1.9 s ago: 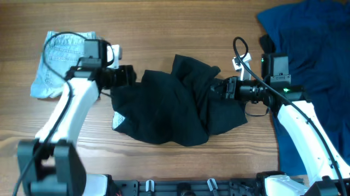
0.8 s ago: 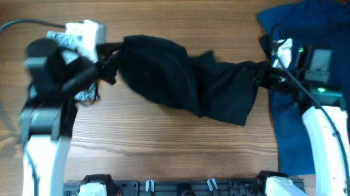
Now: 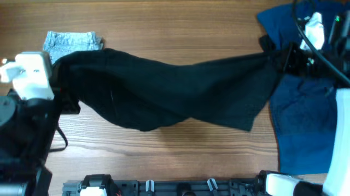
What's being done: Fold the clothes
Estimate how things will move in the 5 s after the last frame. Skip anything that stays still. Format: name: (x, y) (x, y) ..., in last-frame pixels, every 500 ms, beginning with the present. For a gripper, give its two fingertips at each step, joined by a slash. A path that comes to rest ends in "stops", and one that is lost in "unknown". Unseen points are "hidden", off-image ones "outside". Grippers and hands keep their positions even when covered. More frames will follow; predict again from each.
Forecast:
black shorts: (167, 89) (169, 64) (180, 91) (180, 85) (180, 85) (180, 85) (165, 95) (152, 103) (151, 103) (145, 87) (147, 93)
robot's left gripper: (61, 64)/(61, 64) (64, 44)/(64, 44) (69, 77)/(69, 77) (93, 39)/(113, 40) (129, 97)/(147, 97) (157, 120)/(161, 119) (111, 97)/(111, 97) (105, 89)/(105, 89) (105, 86)/(105, 86) (108, 47)/(108, 47) (116, 35)/(116, 35)
robot's right gripper: (270, 56)/(270, 56) (286, 2)/(286, 2) (297, 45)/(298, 45) (251, 23)/(263, 27) (235, 71)/(248, 74) (234, 76)/(248, 80) (227, 89)/(239, 93) (198, 92)/(209, 91) (197, 86)/(198, 86) (200, 70)/(201, 70) (187, 62)/(193, 51)

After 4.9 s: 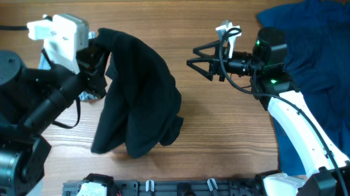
black shorts: (138, 96) (183, 82) (201, 76) (204, 76) (206, 69) (212, 66) (209, 67) (238, 53) (233, 59) (197, 68) (200, 70)
robot's left gripper: (111, 39)/(111, 39) outside (65, 55)/(97, 52) (77, 54)/(108, 52) (82, 53)/(111, 51) (87, 56)/(115, 53) (87, 55)/(115, 53) (87, 55)/(115, 52) (87, 55)/(115, 52) (87, 57)/(116, 54) (128, 79)/(154, 80)
robot's right gripper: (188, 62)/(194, 51) (228, 49)/(239, 51) (218, 61)/(233, 62) (228, 58)/(247, 57) (240, 79)/(244, 80) (247, 37)/(247, 36) outside (280, 45)/(281, 45) outside (169, 22)/(189, 11) (234, 12)/(258, 12)

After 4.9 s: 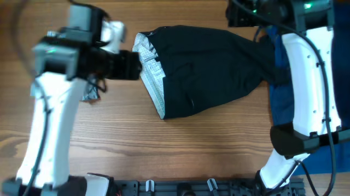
black shorts: (201, 69) (196, 74) (190, 79) (175, 94) (174, 94) (171, 96) (173, 96) (185, 91) (200, 86) (221, 83) (224, 84)
robot's left gripper: (115, 69)/(141, 70) (161, 116)/(178, 118) (154, 111)/(154, 111) (116, 97)/(116, 97) (116, 98)/(116, 98) (113, 120)/(113, 120) (113, 118)/(113, 118) (109, 66)/(109, 66) (92, 72)/(92, 72) (123, 24)/(127, 25) (174, 50)/(186, 55)
robot's right gripper: (228, 13)/(252, 12) (234, 13)/(260, 13) (242, 16)/(270, 17) (231, 67)/(250, 67) (237, 73)/(260, 74) (228, 108)/(249, 114) (227, 108)/(227, 108) (282, 51)/(282, 51) (330, 25)/(330, 25) outside (265, 18)/(280, 26)

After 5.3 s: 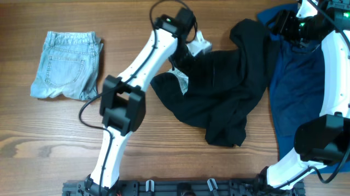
black shorts: (224, 85) (224, 85) (205, 79) (191, 77) (191, 77) (191, 77) (192, 77) (198, 78) stops
robot's left gripper: (191, 71)/(200, 78) (198, 81)/(199, 82) (149, 24)/(149, 24) (92, 41)/(119, 38) (94, 59)/(124, 56) (97, 99)/(126, 91) (111, 110)/(136, 102) (112, 107)/(136, 99) (129, 98)/(143, 98) (125, 94)/(125, 94) (120, 101)/(131, 99)
robot's right gripper: (266, 26)/(282, 34) (265, 31)/(281, 39) (264, 32)/(280, 39) (265, 39)/(282, 47) (277, 67)/(303, 77) (234, 125)/(249, 131) (233, 125)/(233, 125) (272, 79)/(279, 83) (254, 94)/(276, 109) (244, 119)/(254, 126) (242, 117)/(256, 125)

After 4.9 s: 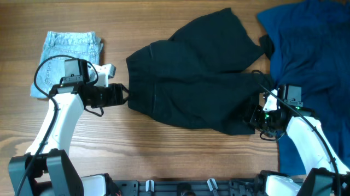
black shorts: (200, 78) (200, 78) (200, 78) (201, 79) (203, 78) (206, 78) (202, 78) (189, 85) (188, 87) (189, 88) (196, 85)
robot's left gripper: (119, 97)/(131, 95) (124, 100)/(136, 99) (128, 100)/(141, 99) (128, 102)/(140, 101) (130, 110)/(143, 110) (138, 106)/(155, 109) (139, 103)/(139, 103) (113, 109)/(127, 104) (115, 107)/(128, 102) (130, 103)/(139, 101) (129, 103)/(146, 100)
robot's right gripper: (240, 117)/(255, 125) (238, 127)/(242, 130) (236, 126)/(241, 131) (235, 137)/(235, 137) (267, 115)/(267, 115) (286, 115)/(286, 115) (283, 113)/(283, 113) (278, 111)/(281, 113) (242, 99)/(256, 102) (234, 95)/(237, 96) (246, 74)/(249, 76)

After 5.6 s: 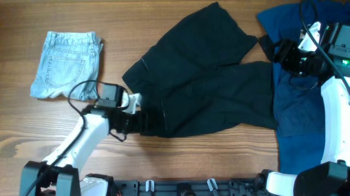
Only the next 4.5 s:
black shorts: (205, 81) (212, 70) (209, 69) (207, 71) (207, 71) (207, 71) (188, 79) (183, 82) stops
robot's left gripper: (140, 127)/(153, 125) (148, 66)/(148, 66) (142, 49)/(150, 49) (139, 91)/(149, 90) (144, 74)/(145, 74) (145, 90)/(150, 90) (130, 78)/(130, 78) (125, 83)/(125, 83) stops
robot's right gripper: (265, 50)/(277, 59) (264, 54)/(276, 63) (263, 50)/(283, 63) (263, 50)/(283, 63) (263, 50)/(283, 63) (263, 50)/(283, 63) (263, 50)/(283, 63) (270, 35)/(291, 48) (234, 97)/(251, 106) (217, 128)/(217, 128)

